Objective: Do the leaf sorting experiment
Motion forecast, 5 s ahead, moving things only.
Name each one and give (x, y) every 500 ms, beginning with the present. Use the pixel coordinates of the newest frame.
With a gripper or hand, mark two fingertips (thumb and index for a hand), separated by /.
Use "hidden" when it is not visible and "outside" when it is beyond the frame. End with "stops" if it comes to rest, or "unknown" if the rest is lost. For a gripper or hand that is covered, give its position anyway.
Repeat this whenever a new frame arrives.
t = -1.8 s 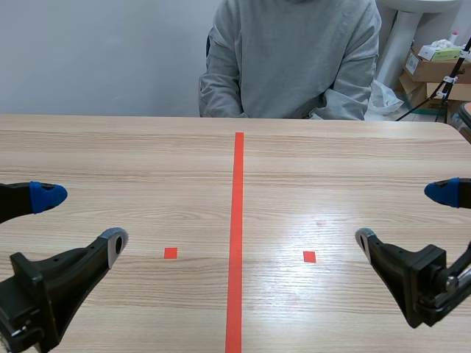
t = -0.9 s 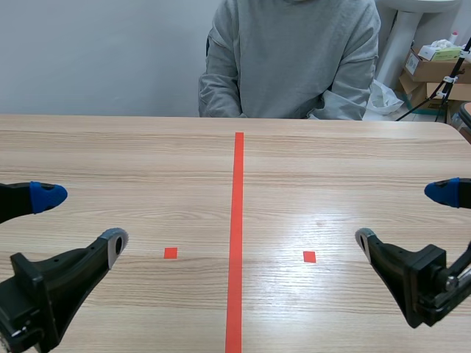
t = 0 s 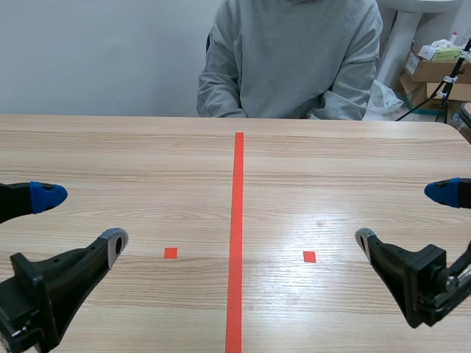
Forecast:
small white leaf-sprig card with green block: hidden (245, 135) (239, 177) (237, 194) (237, 194) (237, 194) (237, 194) (237, 194) (237, 194) (238, 195) (241, 196)
hand on the left: outside (250, 141)/(228, 151) (253, 172)/(219, 179) outside outside outside outside outside outside outside outside
robot's left gripper: (69, 197)/(121, 230) (69, 197)/(121, 230) (69, 197)/(121, 230) (69, 197)/(121, 230) (69, 197)/(121, 230) (69, 197)/(121, 230) (71, 209)/(122, 243) (113, 197)/(151, 229) (198, 192)/(226, 225) (237, 182)/(265, 214) (244, 190)/(256, 204)

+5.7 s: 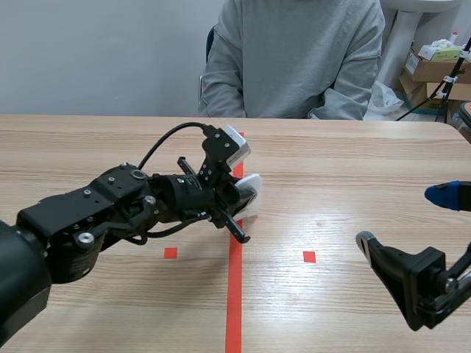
small white leaf-sprig card with green block: (244, 197) (157, 172) (98, 152) (75, 148) (82, 170) stops
large leaf cutout on blue and pink blocks: hidden hidden hidden hidden hidden hidden hidden hidden (224, 87) (237, 157) (237, 155)
hand on the left: outside outside outside outside outside outside outside outside (249, 132)/(228, 139) (248, 202)/(224, 197) (255, 113)/(247, 115)
robot's left gripper: (252, 190)/(253, 191) (187, 171)/(188, 171) (83, 158)/(83, 158) (76, 139)/(77, 139) (84, 159)/(84, 159) (61, 158)/(106, 156) (30, 158)/(85, 167) (55, 235)/(117, 270) (69, 248)/(137, 302) (69, 245)/(137, 299) (71, 225)/(139, 276)
robot's right gripper: (364, 238)/(426, 197) (364, 239)/(426, 198) (364, 243)/(426, 202) (364, 243)/(426, 202) (359, 241)/(423, 206) (360, 250)/(424, 213) (364, 248)/(424, 206) (373, 238)/(432, 194) stops

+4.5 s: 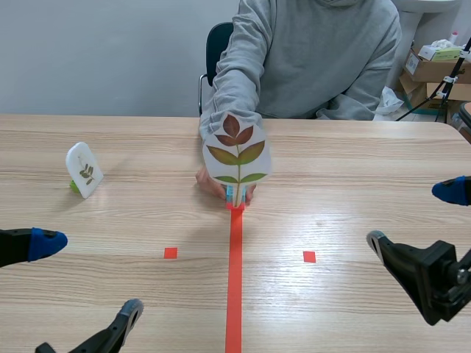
hand on the left: (248, 202)/(224, 197) (255, 113)/(247, 115) outside outside outside outside outside outside outside outside outside
hand on the right: outside outside (198, 106)/(196, 112) (183, 81)/(185, 88) outside outside outside outside outside outside outside
robot's left gripper: (69, 245)/(137, 299) (71, 225)/(139, 276) (73, 226)/(140, 278) (73, 226)/(140, 278) (73, 226)/(140, 278) (73, 226)/(140, 278) (73, 226)/(140, 278) (73, 221)/(141, 273) (90, 233)/(135, 270) (154, 173)/(189, 205) (211, 166)/(243, 200)

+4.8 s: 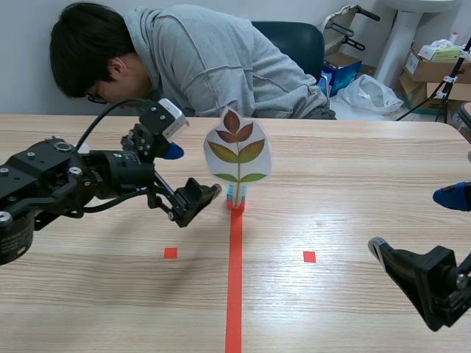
small white leaf-sprig card with green block: (83, 170) (83, 170) (83, 170) (83, 170) (83, 170) (83, 170) (83, 170) (77, 168) (72, 166) stops
large leaf cutout on blue and pink blocks: (237, 155) (237, 155) (238, 155) (240, 155) (243, 156) (231, 148) (141, 139) (60, 149) (34, 152) stops
robot's left gripper: (185, 157)/(218, 187) (226, 158)/(258, 192) (236, 153)/(269, 186) (247, 157)/(263, 172) (254, 164)/(254, 164) (250, 147)/(250, 147) (159, 152)/(159, 152) (69, 150)/(69, 150) (46, 142)/(46, 142) (30, 140)/(63, 144) (17, 164)/(65, 171)

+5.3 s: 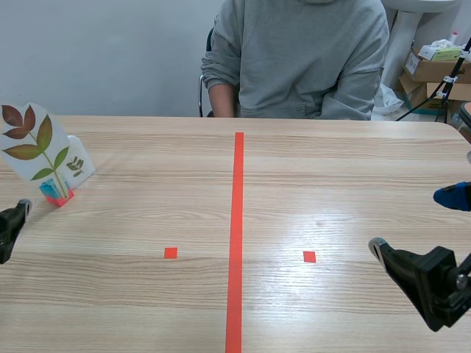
white fern card with red block: hidden hidden (243, 101) (241, 138) (240, 175) (239, 197) stops
hand on the left: outside outside (241, 81)/(244, 93) (236, 115)/(234, 128) (230, 150)/(225, 164) (215, 138)/(199, 137) outside (258, 105)/(259, 114) (261, 67)/(264, 76) (252, 99)/(260, 107) outside
robot's left gripper: outside/(26, 203) (27, 215)/(84, 247) (70, 205)/(124, 240) (69, 201)/(123, 235) (69, 201)/(123, 236) (69, 201)/(123, 236) (69, 201)/(123, 236) (69, 201)/(123, 236) (69, 201)/(123, 236) (69, 201)/(123, 236) (75, 205)/(125, 241)
robot's right gripper: (376, 245)/(434, 200) (375, 244)/(434, 199) (369, 250)/(424, 203) stops

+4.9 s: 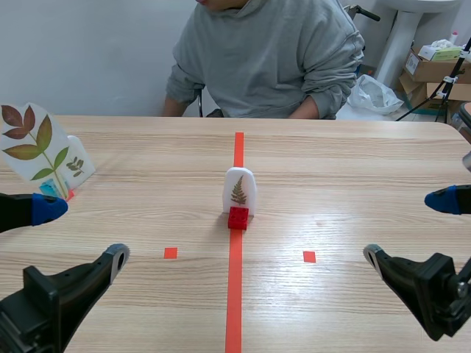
white fern card with red block: (239, 197) (239, 197) (239, 197) (239, 197) (239, 197) (241, 199) (228, 204) (76, 215) (26, 194) (29, 196) (33, 203)
robot's left gripper: (71, 209)/(123, 245) (147, 200)/(179, 232) (217, 167)/(239, 199) (236, 173)/(259, 206) (240, 181)/(252, 198) (248, 189)/(249, 190) (234, 193)/(234, 194) (73, 200)/(74, 200) (20, 179)/(21, 179) (27, 183)/(27, 183) (36, 190)/(37, 190)

